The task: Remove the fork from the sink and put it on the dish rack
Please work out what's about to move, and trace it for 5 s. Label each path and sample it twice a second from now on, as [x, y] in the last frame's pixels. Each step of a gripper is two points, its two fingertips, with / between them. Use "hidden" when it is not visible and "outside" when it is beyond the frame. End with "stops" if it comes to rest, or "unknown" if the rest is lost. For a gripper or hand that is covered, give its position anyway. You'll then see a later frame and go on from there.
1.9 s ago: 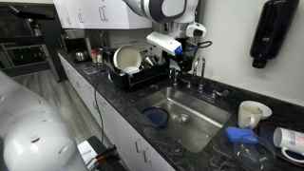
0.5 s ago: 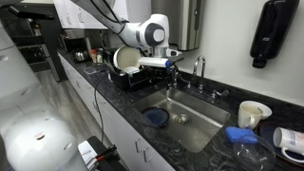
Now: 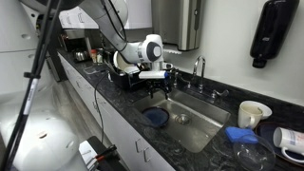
gripper: [167, 99]/[153, 98] [162, 107]/[149, 107] [162, 111]/[151, 111] [165, 113]/[154, 112] [166, 114]/[154, 114] [164, 113]/[153, 112] [164, 112]/[152, 111] [164, 112]/[152, 110] [164, 111]/[153, 109] [167, 115]/[155, 114] [167, 118]/[156, 118]

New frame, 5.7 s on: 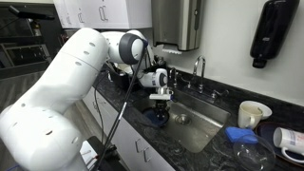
fork: [160, 119] [160, 119] [164, 117] [164, 114] [163, 111] [163, 110] [164, 107] [161, 99] [154, 87] [149, 80] [145, 76]
gripper: [162, 120]/[160, 120] [162, 120]/[160, 120] [166, 118]/[164, 118] [167, 117]/[165, 116] [165, 108]/[164, 108] [165, 104]/[163, 103] [165, 104]/[163, 104] [164, 92]/[162, 92] [154, 81]/[152, 81] [148, 71]/[147, 71] [140, 66]/[138, 66]

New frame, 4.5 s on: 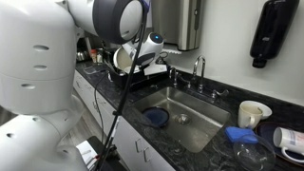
fork: [149, 80] [144, 76] [142, 74] hidden hidden hidden hidden hidden hidden hidden hidden
gripper: [148, 70]/[146, 71] [140, 66]/[138, 66] [138, 65]/[136, 66] [125, 61]/[123, 61] [121, 59]/[119, 60] [118, 65]/[117, 66] [119, 70]/[118, 70] [118, 71]/[117, 72] [122, 70]/[116, 72] [122, 69]/[113, 71] [127, 62]/[118, 65]

